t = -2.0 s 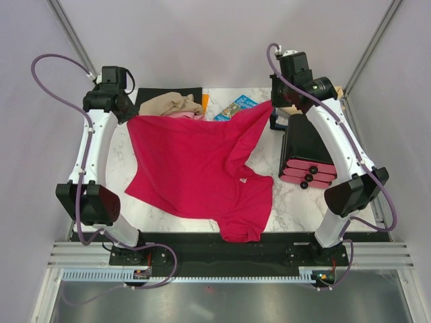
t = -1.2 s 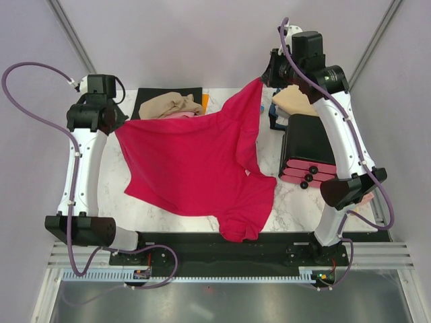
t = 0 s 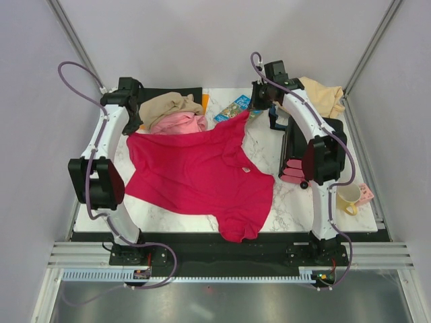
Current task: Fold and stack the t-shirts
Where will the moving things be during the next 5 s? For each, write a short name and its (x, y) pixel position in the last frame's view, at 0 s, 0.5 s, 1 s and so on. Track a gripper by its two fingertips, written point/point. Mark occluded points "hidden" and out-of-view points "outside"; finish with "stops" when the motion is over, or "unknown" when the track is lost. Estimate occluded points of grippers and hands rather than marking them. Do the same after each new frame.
robot's left gripper: (129, 134)/(129, 134) (120, 137)/(120, 137) (128, 127)/(128, 127) (135, 132)/(140, 129) (122, 137)/(131, 132) (138, 171)/(138, 171) (141, 183)/(141, 183) (139, 194)/(139, 194) (130, 205)/(130, 205) (124, 183)/(127, 181) (125, 175)/(128, 172)
robot's right gripper: (248, 109)/(248, 109) (246, 102)/(246, 102) (249, 98)/(249, 98) (251, 98)/(256, 98) (253, 93)/(258, 93) (257, 105)/(261, 105) (261, 103)/(265, 104) (262, 102)/(266, 103) (260, 108)/(265, 109) (223, 152)/(232, 150) (220, 158)/(228, 155)

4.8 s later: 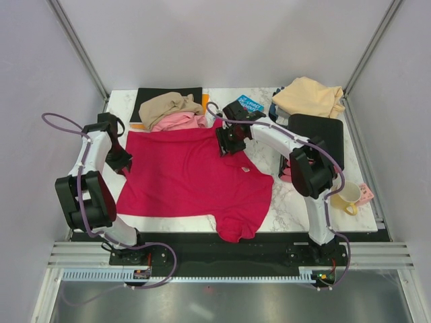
robot's left gripper: (125, 175)/(128, 172) (126, 174)/(129, 172) (130, 173)/(133, 171) (135, 174)/(138, 173) (136, 175)/(138, 174) (137, 174)/(139, 172) (138, 169)/(142, 168) (141, 151)/(144, 149) (146, 158)/(149, 156) stops
robot's right gripper: (221, 156)/(230, 154) (223, 162)/(228, 159) (230, 157)/(230, 157) (243, 134)/(243, 134) (256, 137)/(256, 137) (261, 143)/(265, 141) (266, 132)/(272, 131) (244, 105)/(254, 104) (241, 111)/(251, 110) (240, 111)/(250, 111) (244, 109)/(244, 109)

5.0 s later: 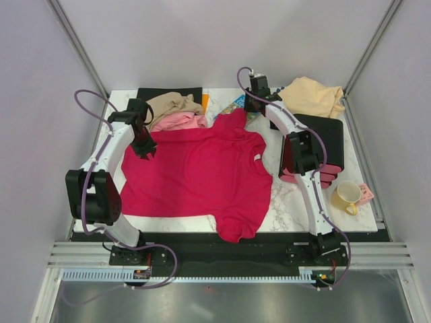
red t-shirt: (198, 174) (198, 174) (199, 174) (199, 174) (199, 178) (199, 181) stops
robot's left gripper: (149, 158)/(152, 156) (147, 155)/(151, 153) (132, 136)/(137, 132) (126, 131)/(131, 127) (126, 136)/(132, 132) (134, 134)/(139, 130) (145, 146)/(145, 146) (143, 155)/(143, 155) (137, 162)/(137, 162) (128, 134)/(130, 132) (131, 143)/(137, 140)
robot's right gripper: (245, 109)/(245, 109) (244, 112)/(244, 112) (245, 99)/(245, 99) (242, 103)/(242, 103) (245, 103)/(245, 103) (237, 133)/(237, 133) (236, 136)/(236, 136) (236, 129)/(236, 129) (241, 126)/(241, 126) stops

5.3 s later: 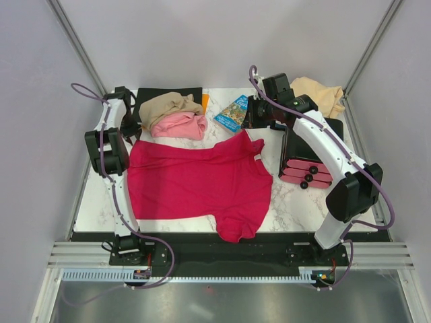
red t-shirt: (198, 183) (198, 183) (198, 181) (197, 177) (196, 169) (196, 165) (196, 165) (197, 168) (199, 173) (197, 180) (199, 183)
robot's left gripper: (132, 144)/(138, 141) (135, 142)/(140, 139) (140, 139)/(140, 139) (135, 126)/(135, 126) (126, 114)/(126, 114) (115, 118)/(115, 118) (116, 116)/(116, 116) (121, 127)/(121, 127) (115, 136)/(115, 136) (115, 141)/(115, 141) (120, 153)/(120, 153)
robot's right gripper: (242, 126)/(242, 126) (242, 127)/(242, 127) (242, 127)/(242, 127) (250, 112)/(250, 112) (248, 90)/(248, 90) (248, 76)/(248, 76) (251, 76)/(251, 76) (251, 94)/(251, 94) (256, 98)/(256, 98) (255, 125)/(255, 125) (256, 136)/(256, 136)

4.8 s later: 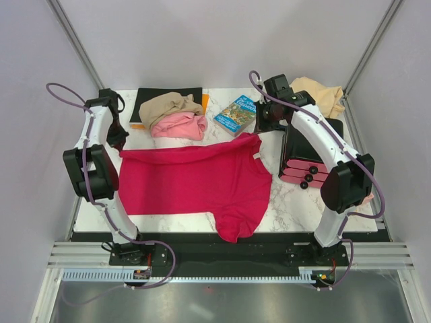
robot's left gripper: (120, 150)/(120, 150) (122, 160)/(122, 160) (123, 161)/(123, 161) (119, 164)/(122, 162) (121, 153)/(125, 150) (142, 155)/(146, 153) (142, 159)/(146, 157) stops
robot's right gripper: (255, 132)/(255, 132) (254, 149)/(254, 149) (253, 156)/(253, 156) (255, 164)/(258, 164) (248, 160)/(252, 159) (236, 158)/(241, 158) (227, 160)/(233, 160) (229, 166)/(229, 166) (224, 178)/(225, 178) (222, 179)/(228, 177) (232, 158)/(236, 157)

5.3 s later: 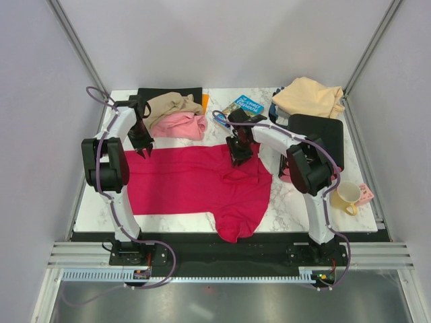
red t-shirt: (199, 184) (199, 184) (199, 184) (200, 184) (200, 184) (197, 182) (194, 180) (192, 179) stops
robot's left gripper: (145, 157)/(149, 156) (146, 157)/(149, 156) (145, 156)/(149, 155) (147, 157)/(149, 156) (150, 161)/(150, 161) (147, 162)/(147, 162) (143, 163)/(143, 163) (140, 157)/(140, 157) (140, 157)/(140, 156) (144, 146)/(147, 144) (147, 149)/(151, 147)
robot's right gripper: (234, 166)/(238, 165) (238, 180)/(242, 179) (234, 163)/(239, 162) (237, 139)/(242, 138) (244, 145)/(245, 145) (246, 146)/(247, 146) (250, 145)/(254, 144) (257, 140)/(263, 140) (258, 140)/(263, 140) (258, 134)/(264, 134) (258, 140)/(265, 139)

